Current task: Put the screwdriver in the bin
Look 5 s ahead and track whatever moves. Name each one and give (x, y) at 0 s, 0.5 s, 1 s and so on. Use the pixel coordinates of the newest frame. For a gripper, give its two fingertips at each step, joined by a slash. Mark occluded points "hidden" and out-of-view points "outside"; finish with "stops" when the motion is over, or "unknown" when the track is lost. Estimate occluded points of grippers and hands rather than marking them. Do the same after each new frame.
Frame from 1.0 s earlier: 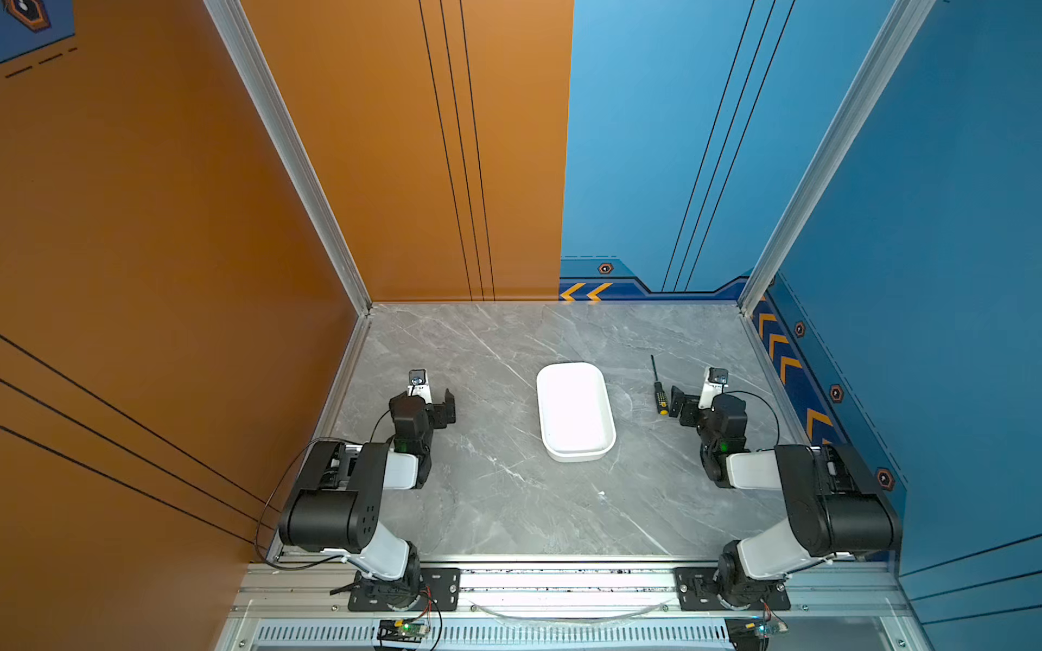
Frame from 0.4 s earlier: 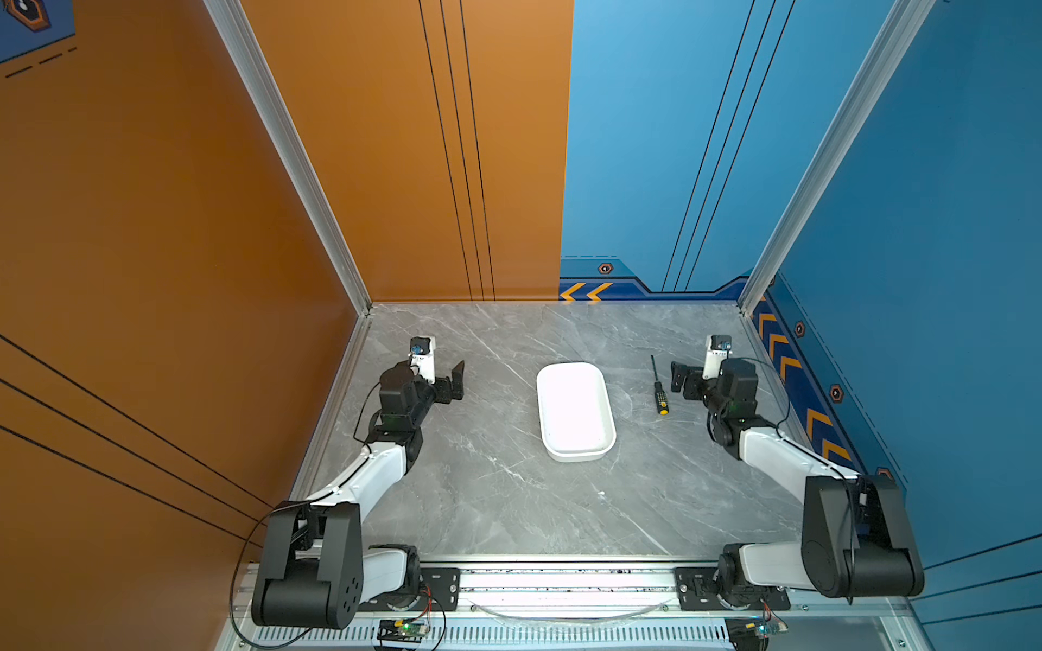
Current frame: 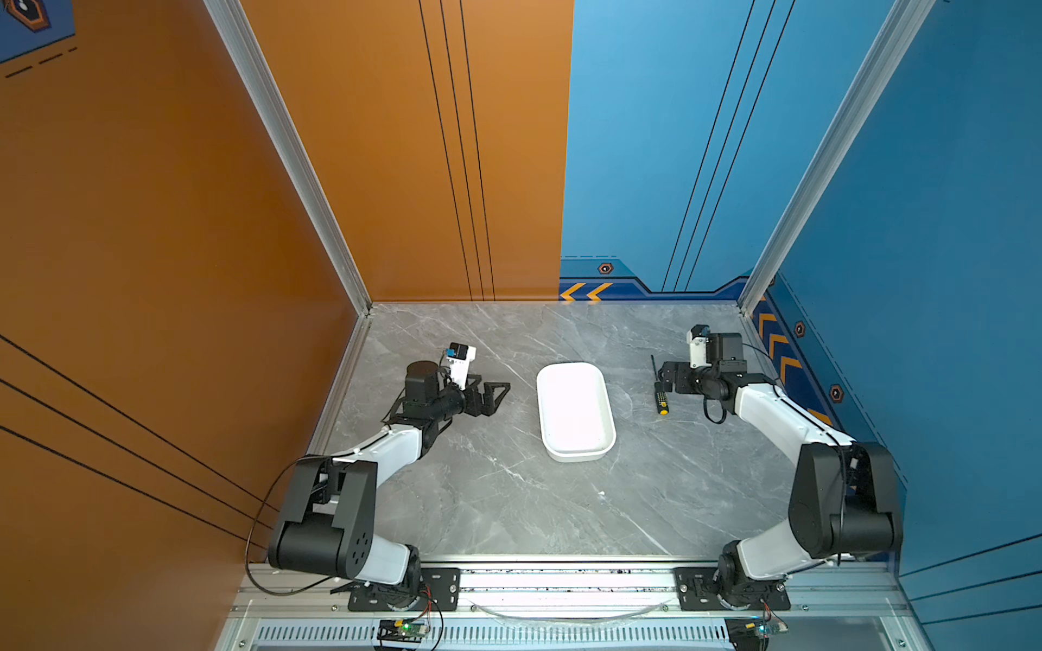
black and yellow screwdriver: (658, 387) (658, 387) (658, 387) (658, 387) (656, 387) (647, 368) (590, 398) hidden hidden (573, 422) (573, 422)
left gripper: (510, 384)/(503, 391) (529, 400)/(522, 405) (535, 405)/(528, 409) (536, 405)/(529, 410) (536, 405)/(529, 410) (533, 410)/(526, 415) (529, 410)/(523, 415) (525, 413)/(518, 418) (524, 413)/(518, 418) (522, 412)/(516, 417) (502, 400)/(496, 406)
right gripper: (656, 379)/(664, 365) (645, 397)/(653, 383) (645, 404)/(658, 394) (649, 405)/(663, 400) (653, 404)/(663, 400) (645, 388)/(655, 385) (589, 422)/(598, 419) (572, 437)/(582, 435) (567, 438)/(578, 436) (563, 438)/(582, 436) (574, 426)/(592, 423)

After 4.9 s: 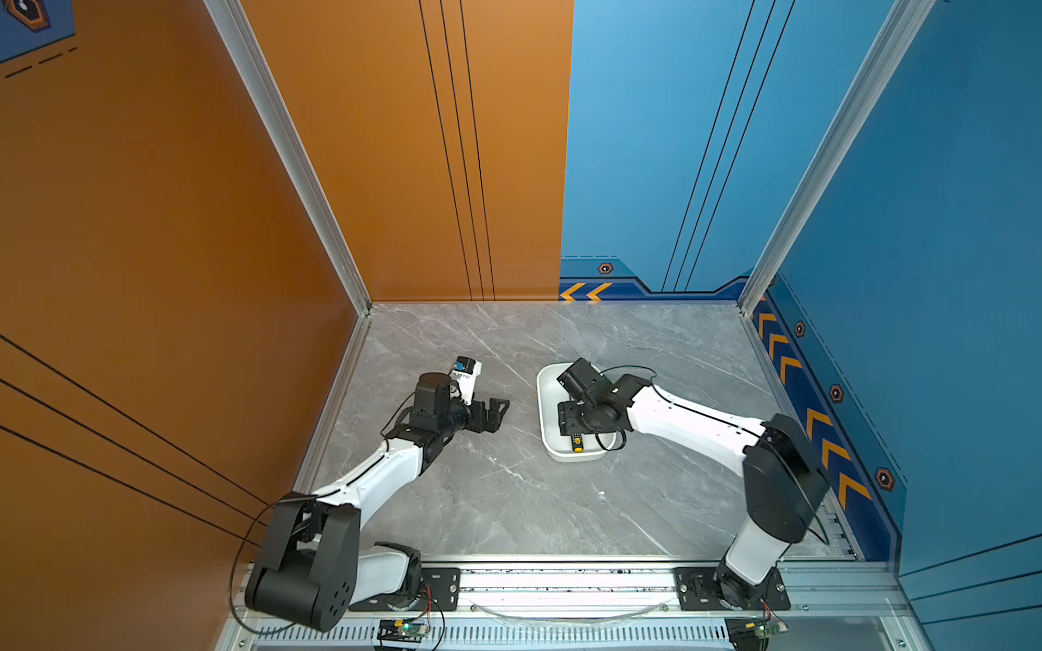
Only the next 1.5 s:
left gripper: (510, 400)/(503, 407) (449, 396)/(450, 403) stops
right gripper: (560, 428)/(580, 426) (667, 410)/(675, 403) (677, 402)/(681, 395) (670, 395)/(675, 389)

